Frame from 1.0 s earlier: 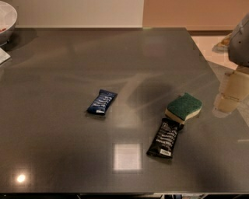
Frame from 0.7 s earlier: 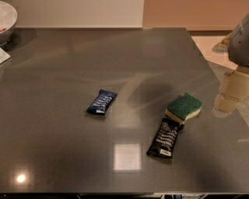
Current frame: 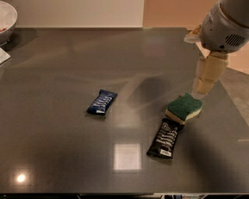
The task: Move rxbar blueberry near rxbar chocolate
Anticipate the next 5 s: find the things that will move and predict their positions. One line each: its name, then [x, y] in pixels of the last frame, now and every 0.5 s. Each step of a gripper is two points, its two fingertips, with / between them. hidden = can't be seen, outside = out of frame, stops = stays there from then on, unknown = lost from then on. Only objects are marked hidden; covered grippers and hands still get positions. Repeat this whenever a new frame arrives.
blue rxbar blueberry bar: [102, 102] [102, 102] [102, 102] [102, 102] [102, 102] [101, 102] [100, 102] [101, 101] [103, 99] [117, 102] [129, 104]
robot gripper: [186, 40]/[198, 97] [148, 41]/[167, 89] [109, 52]/[135, 91] [94, 63]/[125, 98] [87, 73]/[122, 104] [90, 84]/[115, 105] [96, 94]/[107, 103] [98, 94]/[107, 102] [105, 94]/[109, 97] [119, 95]/[122, 97] [132, 97]/[135, 99]

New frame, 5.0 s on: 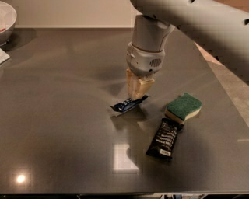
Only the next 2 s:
blue rxbar blueberry bar: [129, 104] [138, 111] [145, 121] [148, 128] [148, 129]
robot gripper: [132, 97]/[135, 99] [142, 104]/[145, 107] [149, 114]/[153, 117] [149, 114]/[159, 126] [139, 97]/[170, 138]

